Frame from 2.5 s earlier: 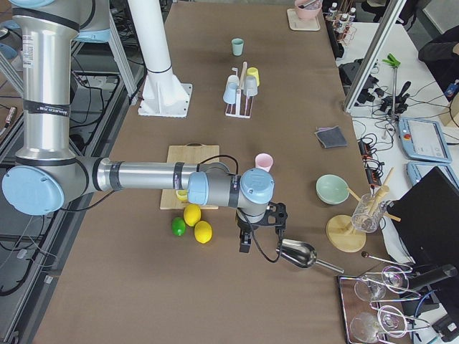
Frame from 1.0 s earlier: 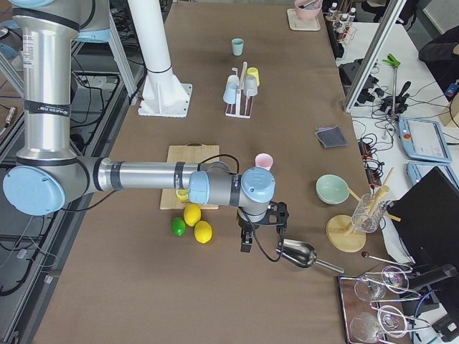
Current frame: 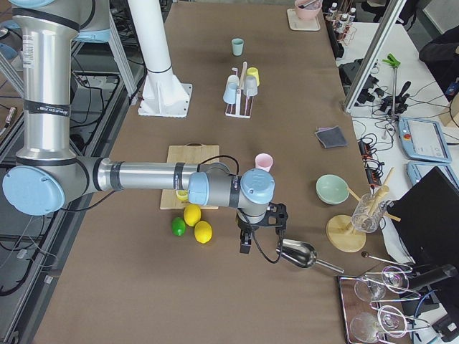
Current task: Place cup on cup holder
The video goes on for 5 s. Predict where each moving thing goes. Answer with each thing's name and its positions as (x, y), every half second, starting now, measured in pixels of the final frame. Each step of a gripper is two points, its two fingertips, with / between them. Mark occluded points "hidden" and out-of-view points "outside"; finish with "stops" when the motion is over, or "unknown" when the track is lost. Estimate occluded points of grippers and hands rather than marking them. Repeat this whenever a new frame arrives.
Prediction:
robot's left gripper: outside outside outside outside outside outside outside outside/(246, 6) (248, 13)/(245, 18) (251, 22)/(247, 28) (250, 28)/(245, 35)
robot's right gripper: (246, 222)/(244, 247) (246, 222)/(244, 248) (248, 220)/(246, 245) (266, 202)/(268, 225) (279, 170)/(283, 190) (283, 148)/(288, 165) (280, 141)/(286, 157) (281, 144)/(287, 160) (281, 146)/(287, 160) (274, 150)/(279, 164) (273, 152)/(279, 167)

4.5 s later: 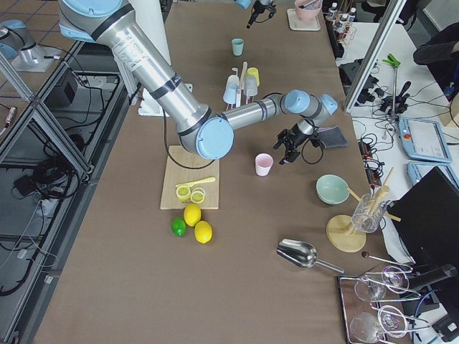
robot's left gripper: (251, 22)/(247, 28) (249, 30)/(244, 37) (244, 41)/(238, 47) (244, 44)/(237, 50) (243, 45)/(235, 51) (242, 43)/(234, 49) stops
robot's right gripper: (273, 150)/(279, 164) (273, 152)/(279, 167) (273, 155)/(280, 169) (268, 160)/(276, 174) (265, 161)/(274, 175) (264, 162)/(273, 176) (262, 162)/(270, 176) (259, 160)/(267, 174) stops

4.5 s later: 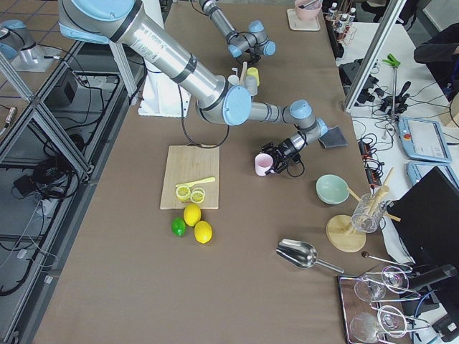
pink cup: (264, 164) (265, 162) (266, 161) (273, 148) (284, 127) (282, 123) (280, 119) (279, 115) (281, 106) (282, 97) (278, 88)
robot's left gripper: (240, 42)/(230, 48) (240, 42)/(230, 48) (239, 42)/(230, 48) (239, 41)/(229, 47) (238, 41)/(229, 47) (236, 41)/(229, 46) (237, 40)/(230, 45) (247, 33)/(241, 38) (250, 31)/(243, 36) (255, 36)/(248, 41) (258, 38)/(251, 42)
robot's right gripper: (256, 160)/(264, 173) (256, 160)/(264, 173) (257, 161)/(263, 171) (266, 148)/(272, 158) (278, 125)/(286, 136) (277, 119)/(286, 129) (271, 121)/(282, 130) (278, 111)/(288, 119) (283, 97)/(294, 105) (281, 91)/(292, 98) (274, 86)/(285, 94)

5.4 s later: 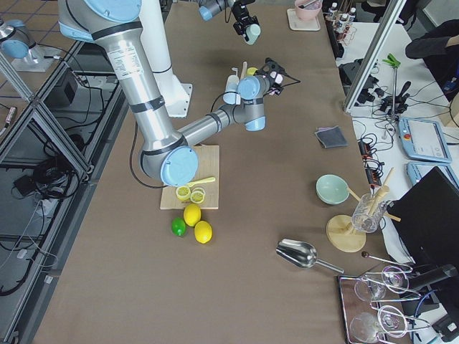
pink cup: (275, 81) (269, 79) (263, 78) (258, 76) (257, 77) (256, 78) (256, 79) hidden hidden hidden (248, 95)
mint green cup: (252, 34) (246, 40) (239, 46) (232, 51) (233, 54) (235, 57) (236, 58) (237, 59) (239, 60) (236, 68) (234, 75)
robot's left gripper: (258, 38)/(249, 42) (245, 44)/(236, 48) (236, 51)/(228, 55) (238, 54)/(231, 59) (239, 58)/(232, 63) (240, 60)/(233, 65) (243, 61)/(236, 66) (244, 62)/(238, 67) (245, 63)/(239, 68) (244, 64)/(238, 69) (244, 62)/(235, 69)
robot's right gripper: (270, 78)/(281, 86) (263, 67)/(274, 76) (258, 66)/(269, 74) (253, 70)/(264, 78) (249, 73)/(260, 80) (249, 73)/(260, 80) (253, 71)/(264, 78) (255, 71)/(266, 78) (253, 73)/(264, 81) (249, 75)/(260, 82) (248, 76)/(258, 83)

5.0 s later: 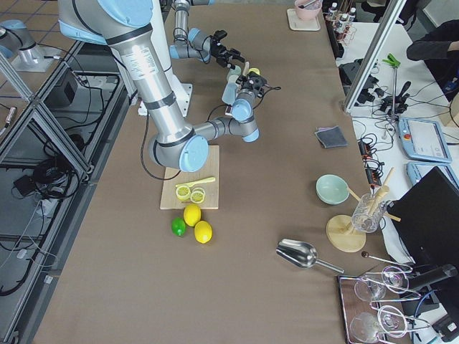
robot's left gripper: (244, 62)/(235, 69) (244, 58)/(235, 65) (244, 43)/(234, 49) (257, 41)/(246, 49) (269, 38)/(259, 45) (270, 24)/(265, 32) (264, 3)/(263, 9) outside/(253, 0) outside outside outside
robot's right gripper: (248, 76)/(258, 83) (247, 76)/(258, 83) (248, 76)/(259, 83) (247, 75)/(262, 84) (265, 81)/(280, 92) (291, 97)/(303, 111) (298, 118)/(306, 133) (298, 137)/(305, 153) (288, 166)/(295, 183) (278, 190)/(277, 211) (261, 205)/(258, 228)

